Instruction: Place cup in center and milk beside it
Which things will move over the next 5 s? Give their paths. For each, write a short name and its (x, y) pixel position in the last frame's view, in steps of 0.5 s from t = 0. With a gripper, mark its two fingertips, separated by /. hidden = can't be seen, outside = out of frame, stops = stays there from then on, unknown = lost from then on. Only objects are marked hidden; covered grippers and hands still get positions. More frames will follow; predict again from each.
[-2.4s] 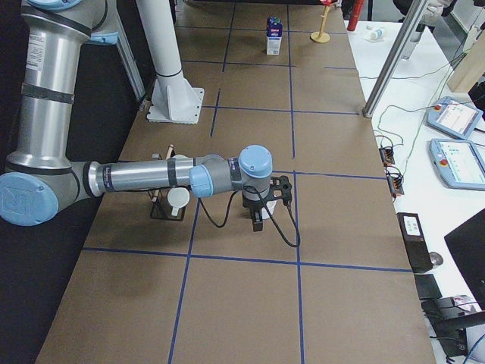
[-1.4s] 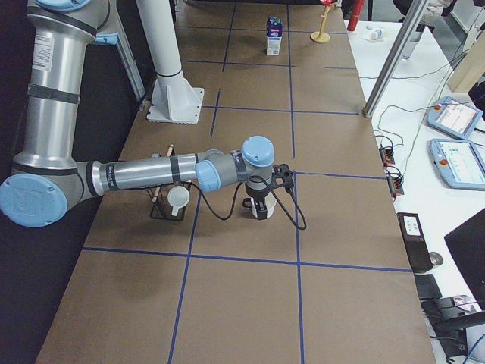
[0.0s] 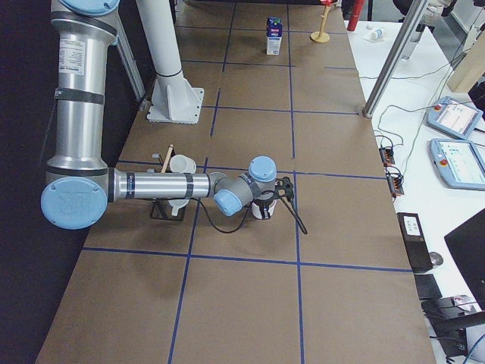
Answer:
white cup with black handle: (262, 207) (264, 200) (272, 156) (279, 117) (277, 111) (276, 107) stops
robot's left gripper: outside/(264, 4) outside/(264, 4) outside/(264, 4) outside/(264, 4) outside/(264, 4) outside/(265, 4) outside/(272, 2) outside/(280, 2) outside (285, 5)/(284, 10) (280, 15)/(280, 21)
robot's right gripper: (262, 207)/(264, 217) (269, 198)/(269, 199) (281, 152)/(281, 154) (279, 117)/(279, 117) (276, 110)/(276, 111) (277, 106)/(275, 113) (284, 97)/(283, 109) (294, 126)/(299, 140) (289, 170)/(298, 190) (262, 215)/(271, 240) (254, 225)/(262, 251)

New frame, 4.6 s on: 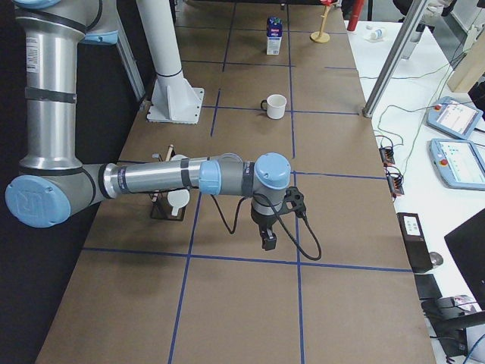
blue and white milk carton: (274, 36) (274, 36) (274, 36) (275, 36) (276, 37) (276, 50) (274, 66) (273, 81) (273, 85) stops
robot's left gripper: (284, 6)/(284, 12) (280, 16)/(280, 22) (277, 22)/(276, 29) (277, 27)/(276, 33) (281, 30)/(280, 33) (284, 39)/(284, 42) (280, 64)/(281, 68) (276, 76)/(277, 81) (277, 76)/(277, 82) (286, 57)/(286, 67) (293, 25)/(291, 32)
robot's right gripper: (259, 219)/(267, 244) (254, 225)/(262, 251) stops

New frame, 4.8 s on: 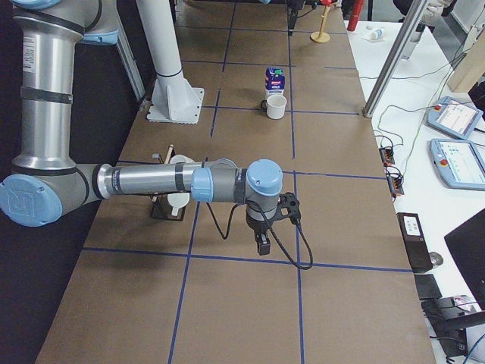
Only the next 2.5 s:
robot's left gripper: (291, 35)/(290, 43) (292, 7)/(288, 13) outside/(272, 4) outside/(261, 4) stops

